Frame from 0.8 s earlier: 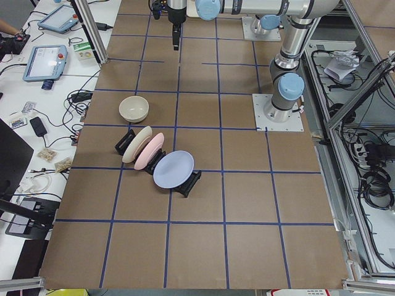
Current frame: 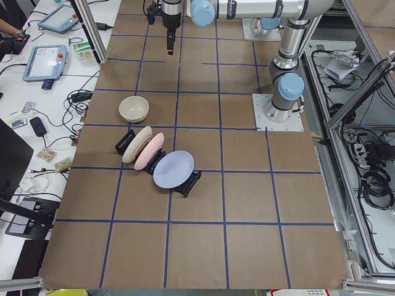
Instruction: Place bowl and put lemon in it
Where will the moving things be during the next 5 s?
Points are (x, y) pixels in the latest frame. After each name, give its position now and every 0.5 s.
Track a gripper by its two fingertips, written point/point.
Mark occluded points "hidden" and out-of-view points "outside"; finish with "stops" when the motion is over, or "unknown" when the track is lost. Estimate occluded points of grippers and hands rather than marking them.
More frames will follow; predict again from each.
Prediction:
cream bowl: (134, 109) (134, 109) (134, 109) (134, 109) (134, 109) (134, 108) (134, 103) (144, 88) (158, 69) (172, 50) (177, 48)
left gripper: (170, 55)/(170, 51) (150, 80)/(149, 76) (132, 105)/(130, 101) (129, 123)/(127, 118) (132, 126)/(130, 121) (132, 123)/(131, 120) (132, 117)/(131, 115) (143, 101)/(143, 99) (158, 81)/(158, 79) (173, 62)/(173, 60) (175, 59)/(175, 56)

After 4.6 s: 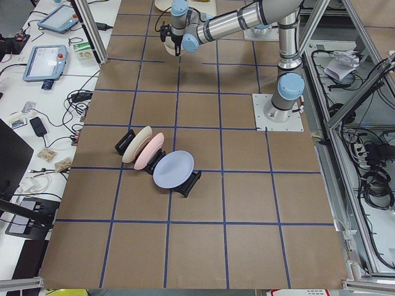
cream bowl: (176, 45) (178, 49) (180, 53) stops
yellow lemon: hidden hidden (164, 8) (168, 17) (175, 34) (178, 44) (180, 51) (182, 56) stops
left gripper: (177, 56)/(177, 54) (174, 60)/(175, 57) (172, 63)/(172, 60) (172, 61)/(173, 57) (176, 54)/(176, 50) stops
right gripper: outside outside (163, 10)/(165, 6) (166, 19)/(168, 15) (173, 36)/(175, 32) (174, 44)/(176, 39) (173, 46)/(175, 41) (172, 48)/(174, 43) outside outside outside

